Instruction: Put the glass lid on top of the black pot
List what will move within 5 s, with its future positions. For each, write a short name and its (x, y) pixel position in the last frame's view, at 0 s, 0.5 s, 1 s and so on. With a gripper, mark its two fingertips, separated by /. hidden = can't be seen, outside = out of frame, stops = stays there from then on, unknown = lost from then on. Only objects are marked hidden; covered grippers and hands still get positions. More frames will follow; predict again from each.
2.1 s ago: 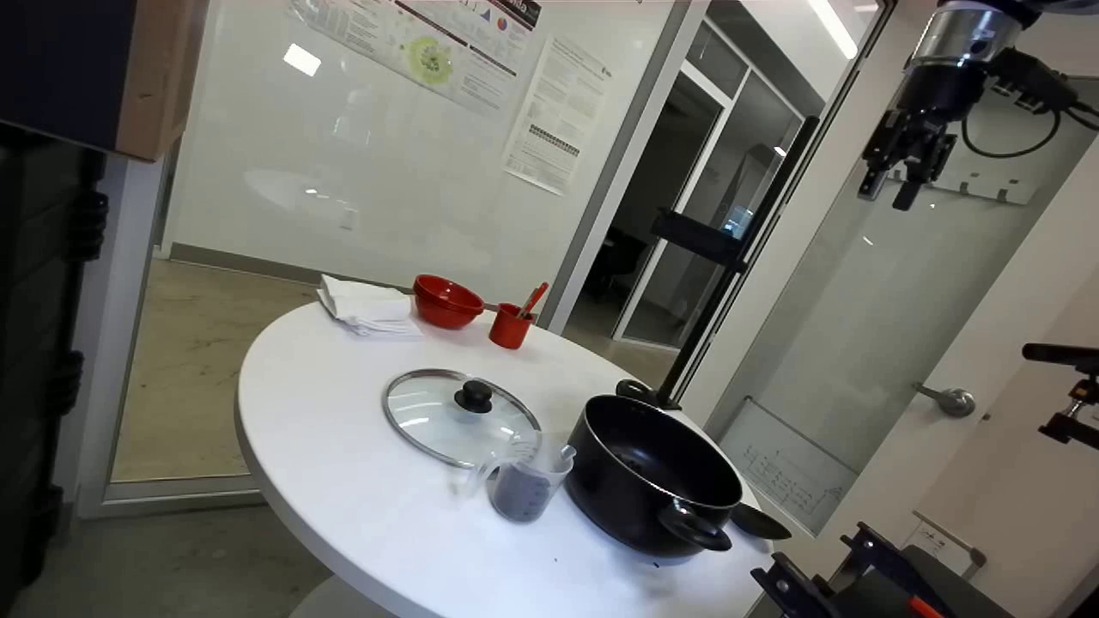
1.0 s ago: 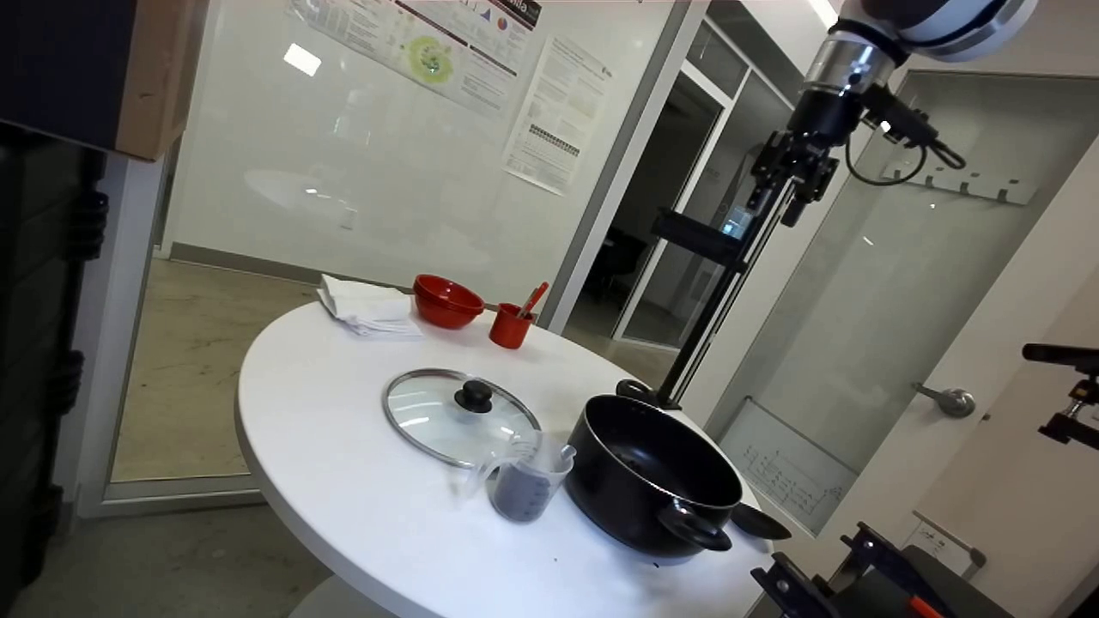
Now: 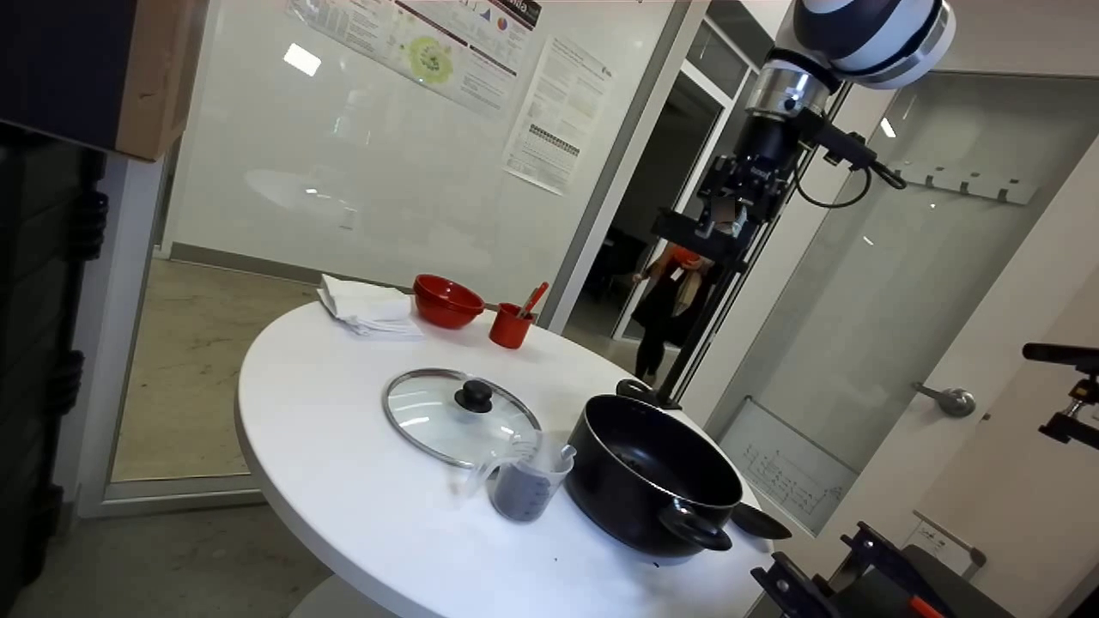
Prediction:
gripper: (739, 247)/(702, 238) (708, 251)/(671, 241) (634, 263)/(598, 255) (589, 288)/(551, 283) (558, 305)/(520, 303) (560, 305)/(522, 302) (536, 309)/(494, 306) (512, 337)/(468, 338) (517, 364)/(473, 369) (507, 371)/(462, 379) (504, 382)/(463, 390)

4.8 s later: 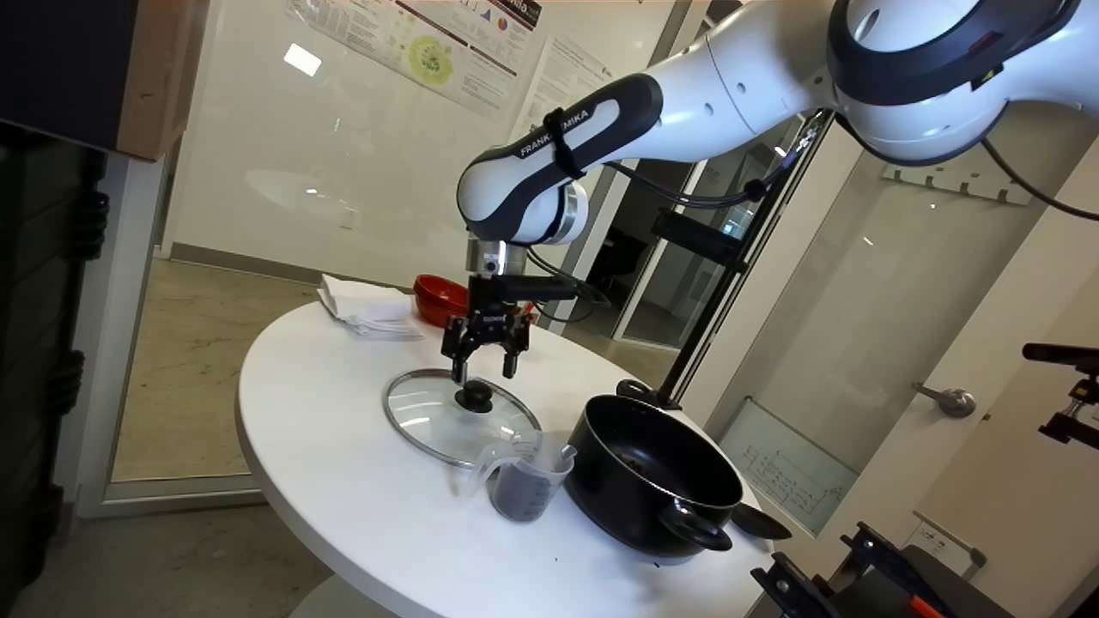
glass lid with black knob: (462, 417) (463, 422) (464, 427) (457, 390) (460, 330) (486, 277) (544, 283) (598, 333) (635, 361) (668, 387) (668, 404)
gripper: (507, 378)/(462, 386) (493, 392)/(466, 398) (492, 401)/(467, 406) (485, 365)/(459, 368) (486, 309)/(460, 309) (511, 241)/(485, 237) (569, 261)/(544, 258) (621, 308)/(595, 308) (667, 342)/(642, 342) (689, 361)/(663, 360) (691, 380)/(664, 377)

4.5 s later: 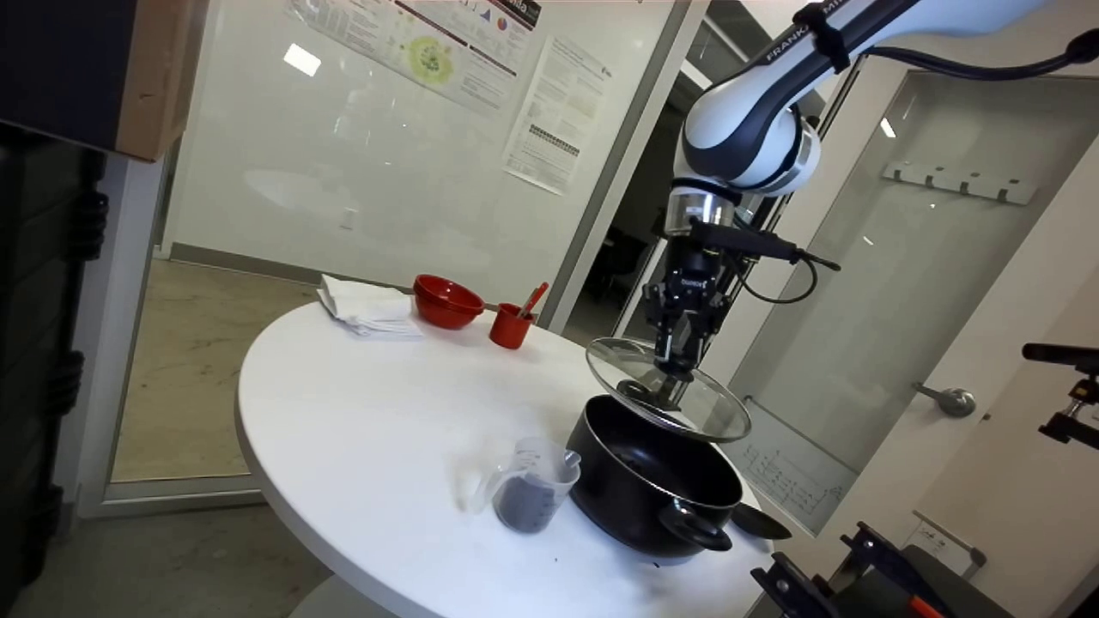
glass lid with black knob: (670, 388) (668, 406) (675, 424) (675, 433) (673, 439) (667, 439) (664, 442) stops
gripper: (690, 363)/(664, 361) (691, 381)/(663, 378) (698, 397)/(669, 394) (698, 409)/(670, 405) (697, 415)/(669, 412) (691, 417)/(663, 414) (684, 418)/(657, 415) (684, 420)/(656, 416) (690, 422)/(652, 416) (677, 388)/(628, 379) (632, 313)/(586, 307)

